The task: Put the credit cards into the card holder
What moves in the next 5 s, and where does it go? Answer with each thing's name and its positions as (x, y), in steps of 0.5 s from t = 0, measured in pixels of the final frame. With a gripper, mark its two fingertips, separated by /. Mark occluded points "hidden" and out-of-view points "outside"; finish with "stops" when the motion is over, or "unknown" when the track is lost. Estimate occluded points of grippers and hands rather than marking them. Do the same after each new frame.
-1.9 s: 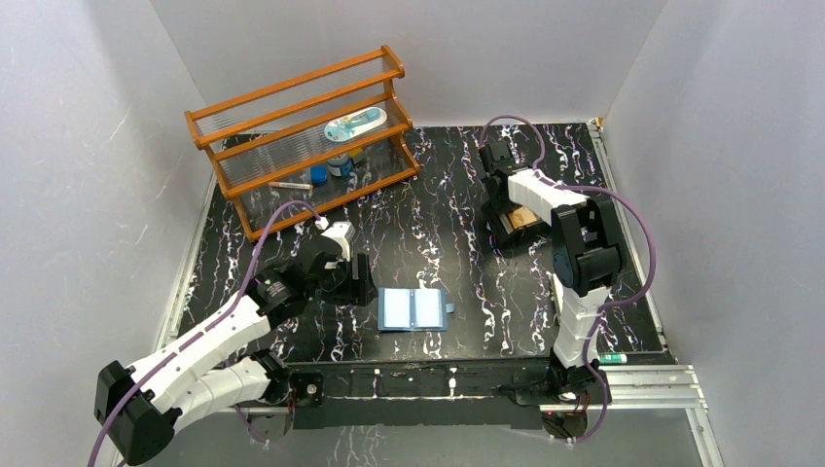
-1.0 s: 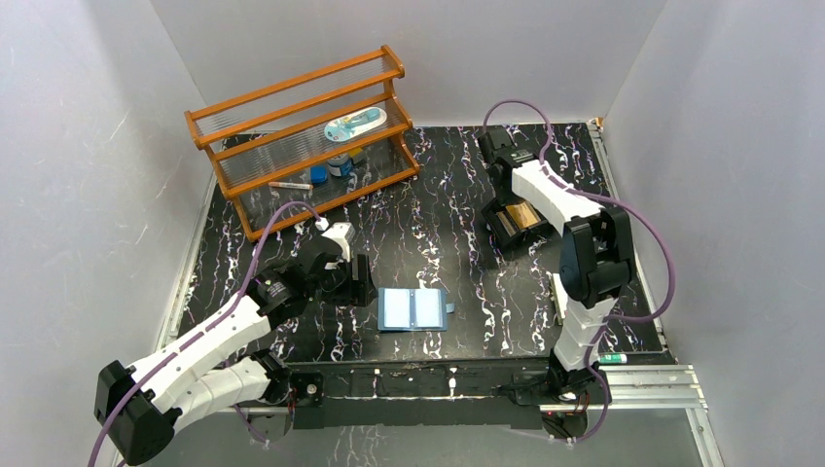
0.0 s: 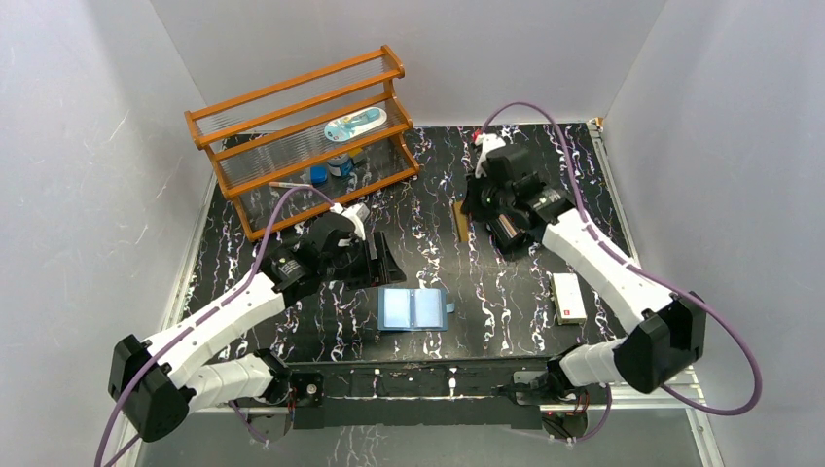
orange credit card with black stripe: (460, 221) (424, 262) (413, 268) (412, 274) (413, 283) (416, 294) (419, 305) stops
robot's left gripper: (381, 280)/(404, 276) (383, 288)/(402, 280) (404, 275)/(410, 272) (408, 271)/(409, 270) (383, 285)/(395, 280) (375, 311)/(381, 309) (376, 317)/(380, 316) stops
robot's right gripper: (462, 209)/(462, 209) (428, 256)/(428, 256) (420, 255)/(420, 255) (419, 253)/(419, 253) (419, 261)/(419, 261) (429, 289)/(429, 289) (426, 291)/(426, 291) (423, 293)/(423, 293) (419, 293)/(419, 293) stops

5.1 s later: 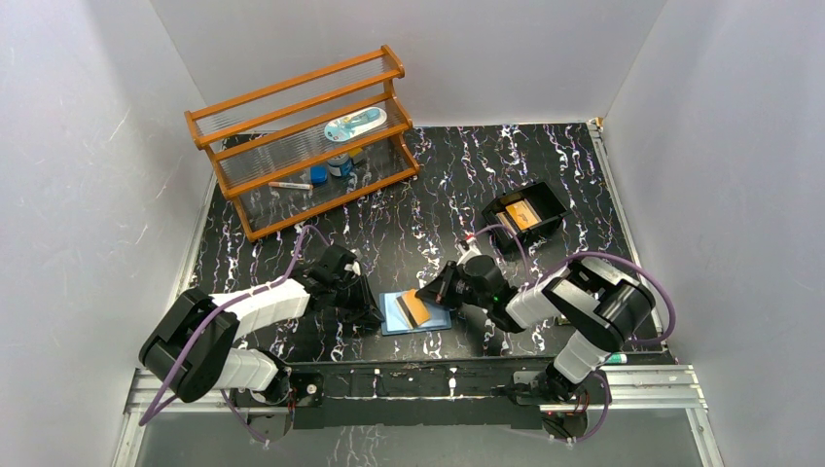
orange credit card with black stripe: (414, 308) (415, 308) (416, 308) (420, 315) (421, 327) (420, 333) (430, 327) (432, 318) stops
robot's left gripper: (380, 320)/(383, 318) (381, 321)/(384, 319) (383, 323)/(386, 321) (383, 325)/(386, 323) (382, 325)/(386, 323) (382, 325)/(386, 323) (380, 327)/(384, 324) (381, 331)/(385, 328) (386, 339)/(390, 336) (390, 327)/(394, 324) (399, 318)/(404, 315)
robot's right gripper: (417, 293)/(417, 293) (421, 292)/(421, 292) (421, 291)/(421, 291) (420, 297)/(423, 298) (418, 308)/(422, 308) (423, 315)/(423, 315) (436, 312)/(436, 312) (439, 302)/(439, 302) (435, 298)/(435, 298) (428, 295)/(428, 295) (437, 294)/(437, 294)

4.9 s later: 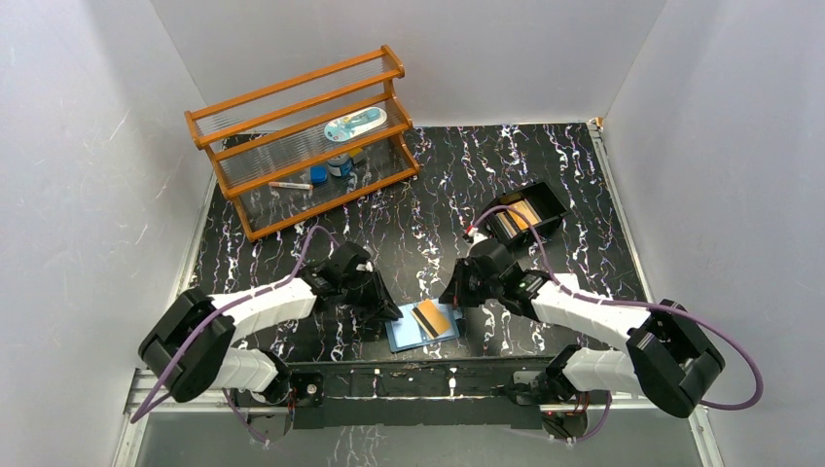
robot's left gripper: (397, 317)/(402, 315) (396, 323)/(401, 320) (402, 317)/(406, 315) (415, 312)/(418, 311) (416, 313)/(418, 312) (413, 316)/(416, 315) (409, 317)/(414, 314) (388, 330)/(392, 328) stops
robot's right gripper: (440, 300)/(440, 300) (440, 301)/(440, 301) (423, 314)/(438, 313) (427, 315)/(441, 312) (427, 315)/(442, 311) (430, 314)/(440, 311) (431, 317)/(431, 317) stops

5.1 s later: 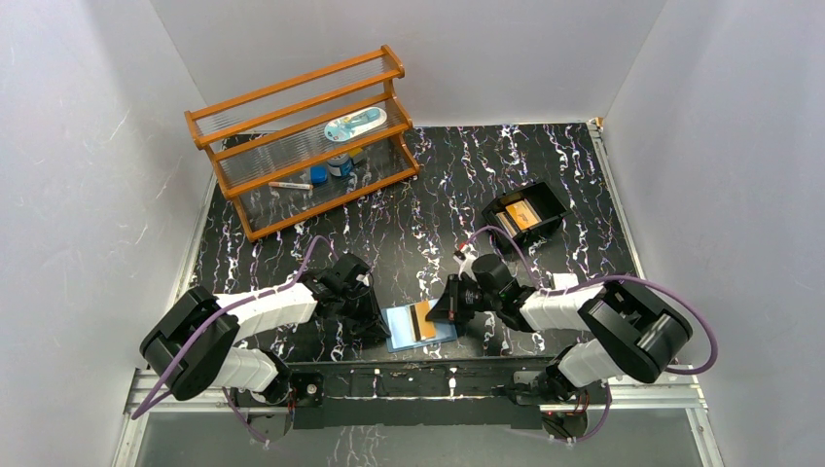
orange credit card with black stripe: (423, 320) (419, 321) (414, 321) (411, 321) (408, 322) (405, 322) (405, 323) (405, 323) hidden hidden hidden
robot's left gripper: (387, 334)/(390, 333) (388, 334)/(390, 333) (388, 333)/(390, 332) (389, 333)/(392, 332) (390, 333)/(392, 332) (383, 332)/(394, 327) (381, 326)/(397, 317) (380, 330)/(399, 319) (389, 323)/(406, 314) (408, 306)/(420, 298) (415, 305)/(428, 299)
robot's right gripper: (427, 317)/(427, 317) (422, 317)/(422, 317) (412, 316)/(420, 315) (419, 314)/(430, 312) (405, 322)/(414, 321) (413, 314)/(428, 310) (442, 296)/(459, 293) (454, 304)/(459, 303) (455, 308)/(458, 307) (444, 309)/(447, 308) (437, 305)/(446, 304)

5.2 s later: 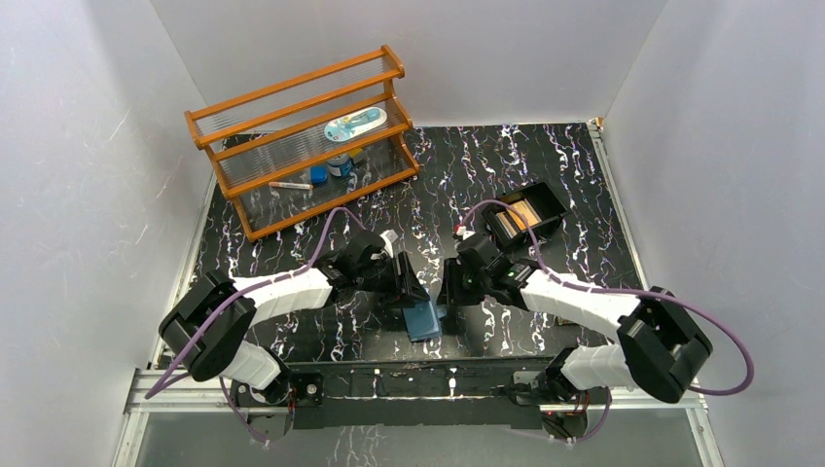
robot's left gripper: (415, 304)/(429, 297) (410, 302)/(413, 301) (407, 305)/(413, 303) (406, 307)/(412, 305) (407, 306)/(412, 305) (403, 308)/(414, 304) (392, 312)/(408, 308) stops
robot's right gripper: (438, 301)/(448, 301) (451, 300)/(457, 300) (444, 304)/(450, 304) (436, 304)/(440, 305) (433, 308)/(436, 308) (427, 304)/(431, 304) (426, 306)/(429, 306) (423, 306)/(426, 306) (418, 310)/(421, 310) stops

